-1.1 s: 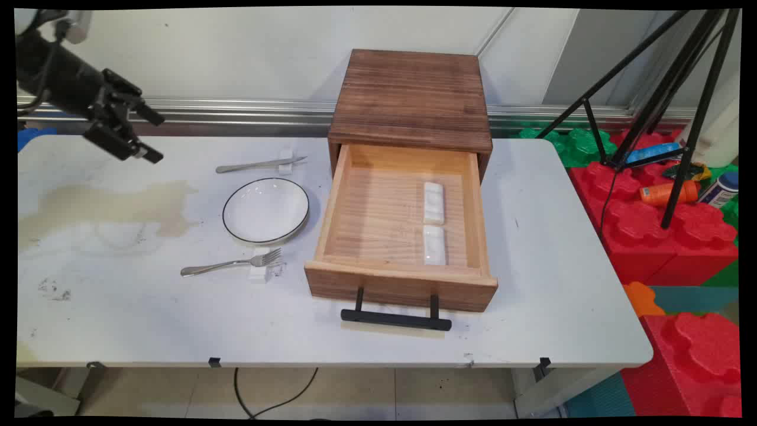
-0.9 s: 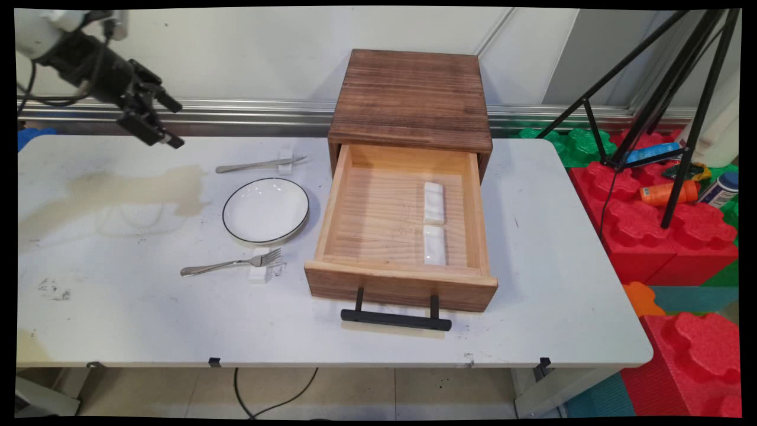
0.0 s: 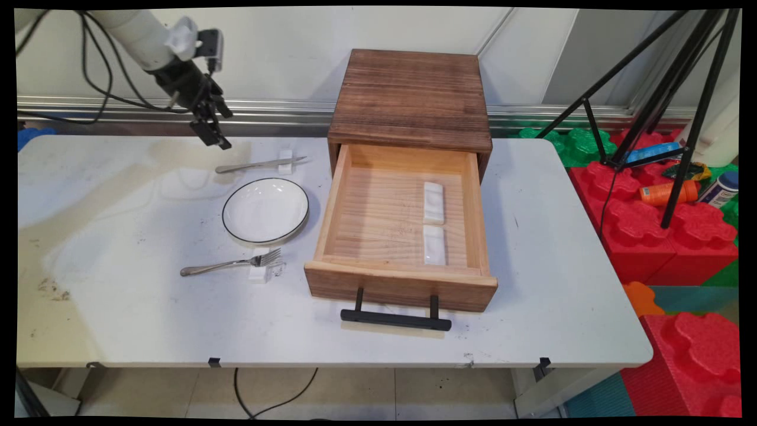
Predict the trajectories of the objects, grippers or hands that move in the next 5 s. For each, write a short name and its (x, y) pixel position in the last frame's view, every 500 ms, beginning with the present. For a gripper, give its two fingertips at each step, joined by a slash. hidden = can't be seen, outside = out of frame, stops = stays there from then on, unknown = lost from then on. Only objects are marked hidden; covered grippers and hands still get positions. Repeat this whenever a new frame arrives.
silver table knife: (260, 164) (260, 164) (260, 164) (259, 163) (255, 158) (250, 153) (257, 142) (272, 127) (288, 112) (326, 122) (368, 137)
black robot gripper: (227, 147)/(229, 116) (245, 160)/(248, 130) (255, 166)/(260, 142) (261, 169)/(267, 151) (259, 163)/(263, 149) (257, 157)/(259, 148) (264, 146)/(266, 139) (280, 131)/(282, 124) (296, 117)/(298, 110) (333, 127)/(336, 120) (374, 142)/(377, 134)

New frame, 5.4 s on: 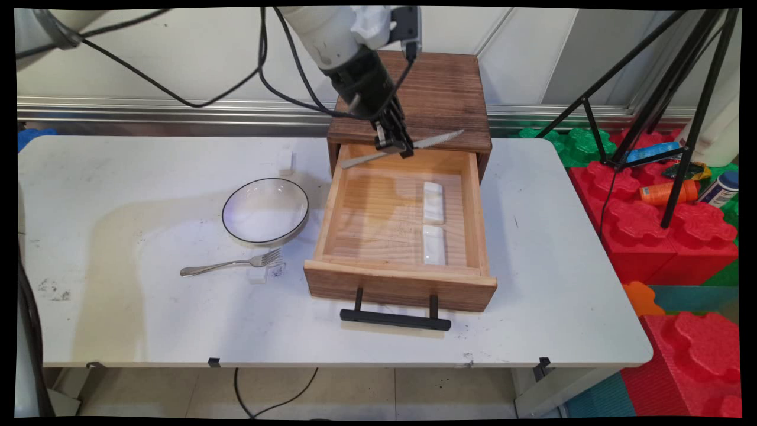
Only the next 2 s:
silver table knife: (402, 148) (403, 166) (402, 180) (401, 188) (400, 195)
black robot gripper: (407, 154)/(409, 146) (408, 172)/(410, 163) (405, 186)/(408, 177) (406, 194)/(408, 186) (408, 200)/(411, 192)

